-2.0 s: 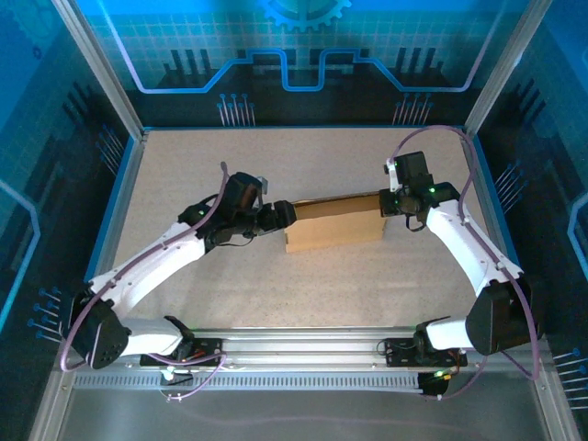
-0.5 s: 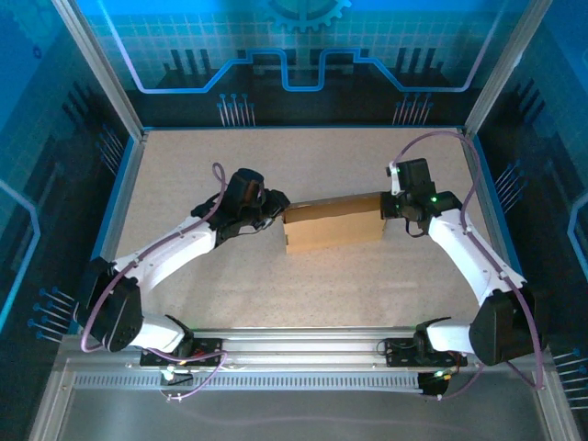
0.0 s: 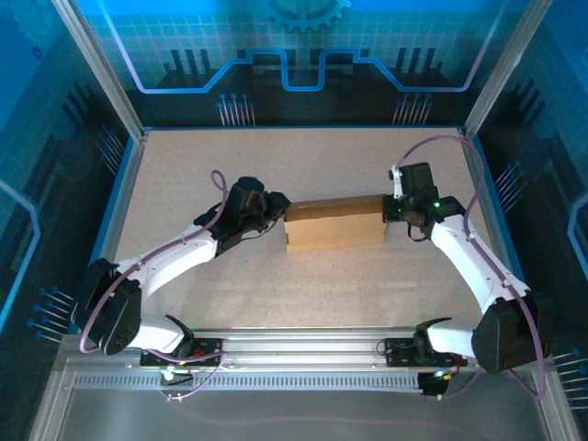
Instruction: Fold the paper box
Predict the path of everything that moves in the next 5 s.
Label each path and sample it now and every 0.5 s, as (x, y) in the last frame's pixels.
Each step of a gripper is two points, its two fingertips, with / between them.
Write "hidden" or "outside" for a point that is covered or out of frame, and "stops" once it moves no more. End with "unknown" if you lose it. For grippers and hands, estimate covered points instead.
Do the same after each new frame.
brown cardboard box: (334, 223) (338, 226) (341, 228) (342, 229) stops
robot's left gripper: (283, 210)/(288, 205) (285, 211)/(289, 207) (288, 212)/(292, 208) (288, 213)/(293, 208) (290, 213)/(293, 210) (290, 211)/(306, 199) (285, 223)/(308, 210) (285, 236)/(305, 225) (286, 229)/(297, 222) (285, 227)/(300, 217) (273, 206)/(296, 195)
robot's right gripper: (391, 205)/(391, 205) (381, 212)/(396, 210) (383, 208)/(410, 209) (387, 217)/(402, 224) (392, 217)/(398, 220) (394, 217)/(398, 219) (395, 219)/(398, 220) (395, 219)/(398, 220) (394, 218)/(397, 219) (389, 215)/(402, 221) (385, 202)/(412, 207)

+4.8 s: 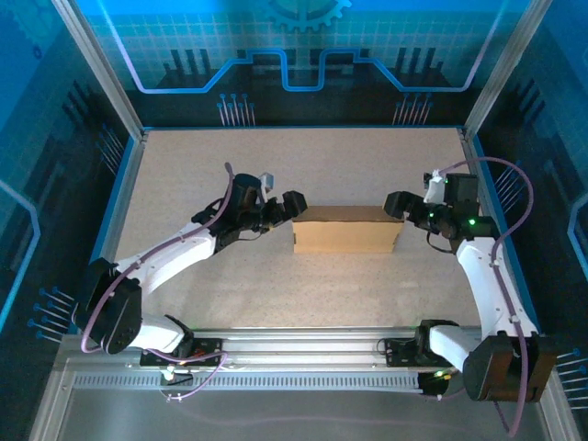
brown cardboard box: (346, 228) (346, 228) (346, 228) (346, 228) (346, 228) (345, 221) (345, 214) (344, 208) (344, 204) stops
robot's left gripper: (282, 217)/(305, 205) (245, 197)/(267, 184) (207, 226)/(228, 207) (203, 234)/(222, 214) (203, 234)/(223, 214) (204, 235)/(223, 215) (203, 233)/(222, 213) (203, 230)/(222, 210) (203, 230)/(222, 210) (204, 221)/(223, 205) (191, 211)/(220, 209)
robot's right gripper: (387, 203)/(411, 212) (352, 217)/(376, 193) (303, 221)/(302, 190) (299, 226)/(297, 204) (299, 225)/(298, 207) (301, 218)/(300, 202) (300, 205)/(300, 189) (296, 204)/(297, 186) (300, 206)/(304, 175) (313, 200)/(333, 173) (389, 209)/(422, 203)

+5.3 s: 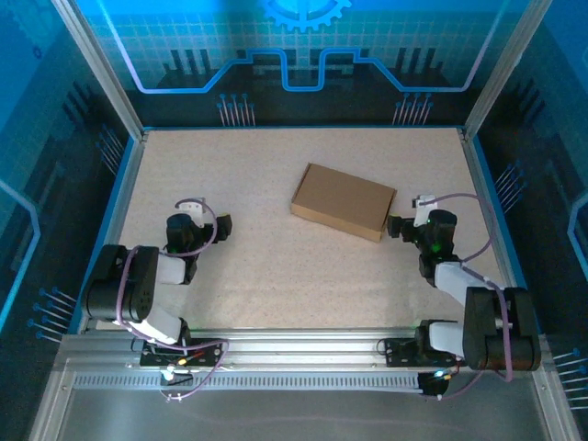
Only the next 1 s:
robot's right gripper: (395, 214)/(426, 213) (378, 208)/(408, 203) (378, 208)/(408, 203)

